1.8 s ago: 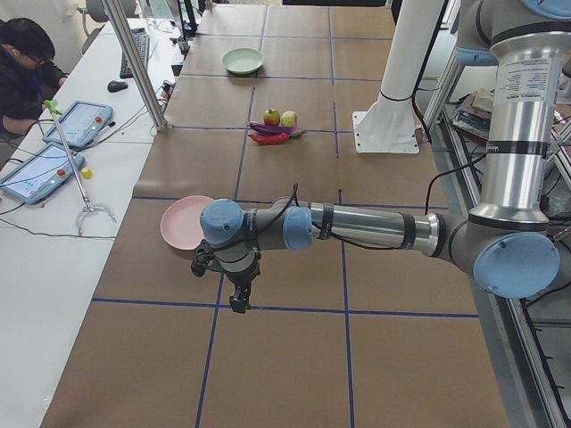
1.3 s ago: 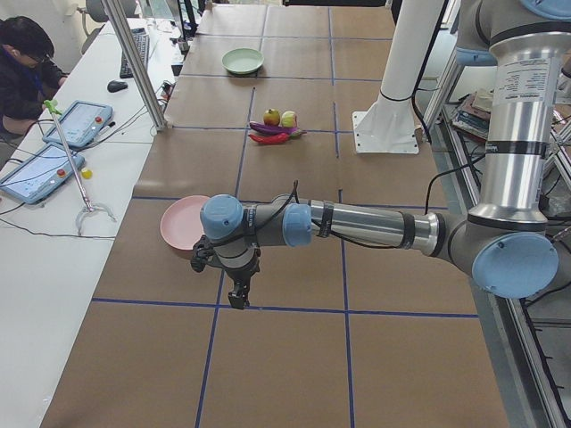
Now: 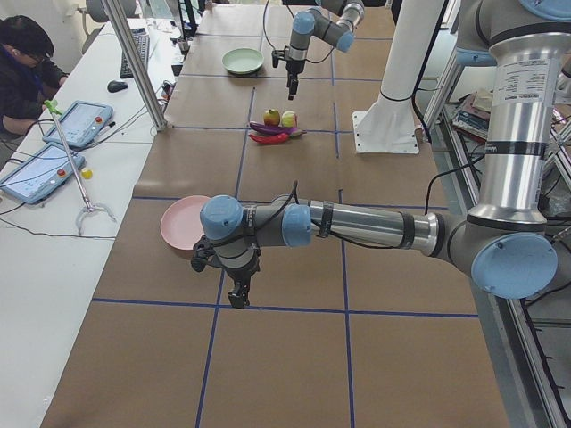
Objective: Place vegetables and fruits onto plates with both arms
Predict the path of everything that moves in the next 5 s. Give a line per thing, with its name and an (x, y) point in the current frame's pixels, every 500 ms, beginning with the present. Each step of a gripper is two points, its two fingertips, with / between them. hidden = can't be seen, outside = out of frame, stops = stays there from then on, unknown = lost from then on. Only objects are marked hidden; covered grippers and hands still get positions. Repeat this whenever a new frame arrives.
yellow-green fruit: (289, 119) (289, 119) (289, 119) (289, 119) (282, 103) (272, 78) (262, 60) (254, 53) (252, 52) hidden hidden
robot's right gripper: (290, 100)/(288, 89) (292, 120)/(292, 107) (290, 125)/(290, 112) (289, 126)/(289, 113) (292, 116)/(292, 105) (282, 85)/(282, 75) (258, 62)/(256, 53) (252, 55)/(249, 47) (254, 56)/(251, 49) (250, 56)/(248, 48) (247, 63)/(246, 55)

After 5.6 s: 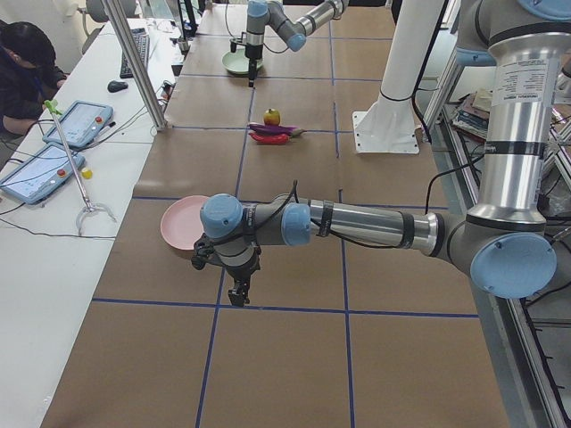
red-yellow fruit: (271, 118) (271, 118) (271, 118) (262, 105) (249, 88) (238, 61) (243, 60) (248, 61) stops
robot's left gripper: (246, 301)/(256, 270) (247, 301)/(257, 270) (248, 302)/(258, 271) (248, 302)/(258, 272) (248, 302)/(258, 272) (248, 302)/(258, 271) (248, 301)/(259, 271) (248, 301)/(258, 271) (246, 297)/(256, 267) (232, 280)/(247, 253) (211, 247)/(228, 223)
robot's right gripper: (258, 103)/(259, 93) (270, 119)/(271, 107) (273, 124)/(273, 110) (272, 122)/(272, 111) (252, 94)/(251, 84) (241, 63)/(239, 55) (246, 64)/(242, 56) (252, 64)/(248, 57) (249, 57)/(246, 47) (252, 32)/(249, 24) (270, 13)/(266, 5)

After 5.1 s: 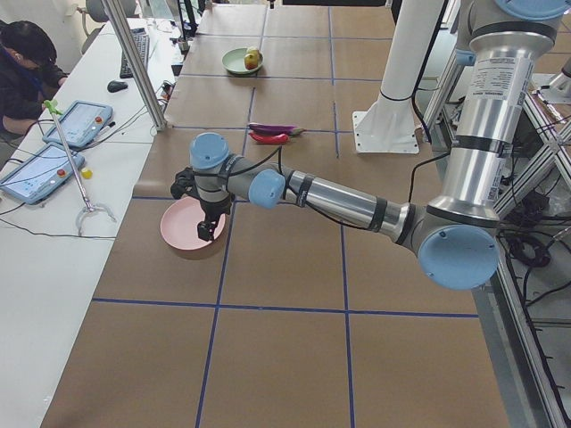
purple eggplant: (276, 129) (276, 129) (276, 129) (276, 129) (276, 129) (276, 129) (276, 129) (267, 130) (251, 131) (228, 146) (195, 190)
robot's left gripper: (211, 241)/(227, 218) (235, 181)/(244, 161) (265, 144)/(268, 127) (272, 126)/(272, 112) (274, 129)/(274, 117) (271, 129)/(272, 118) (271, 134)/(271, 123) (273, 134)/(273, 126) (266, 127)/(266, 122) (223, 144)/(223, 140) (189, 194)/(191, 190)
robot's right gripper: (272, 12)/(269, 4) (286, 12)/(284, 5) stops

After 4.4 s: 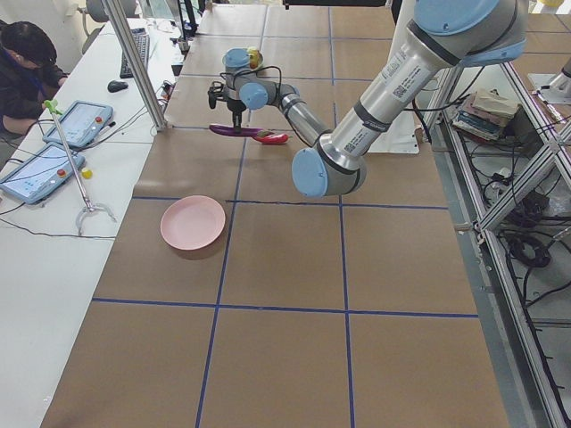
purple eggplant: (240, 131) (200, 179) (191, 209) (190, 222) stops
red chili pepper: (269, 138) (269, 138) (269, 138) (269, 138) (269, 138) (269, 138) (269, 138) (268, 138) (240, 144) (210, 170) (196, 196)
robot's left gripper: (238, 134)/(238, 129) (194, 180)/(196, 175) (190, 215)/(193, 209) (192, 206)/(199, 188) (228, 161)/(230, 145) (269, 147)/(268, 133) (281, 145)/(280, 133) (279, 143)/(279, 138) (253, 144)/(253, 139) (216, 176)/(218, 170) (206, 211)/(209, 205)

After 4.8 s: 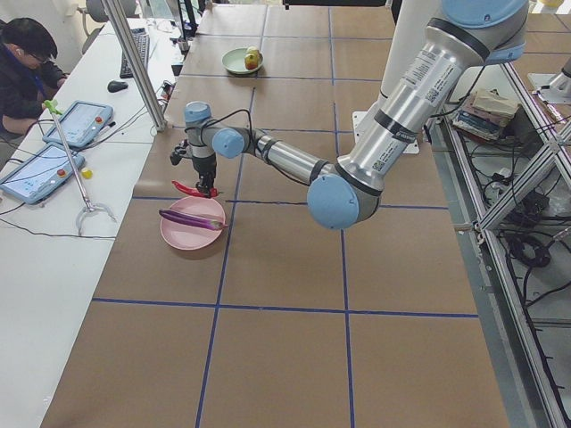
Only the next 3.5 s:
red chili pepper: (196, 191) (196, 201) (196, 209) stops
robot's left gripper: (209, 198)/(211, 192) (205, 215)/(209, 207) (193, 227)/(204, 207) (177, 272)/(194, 246) (208, 310)/(221, 278) (237, 308)/(244, 275) (242, 310)/(250, 277) (245, 312)/(252, 279)

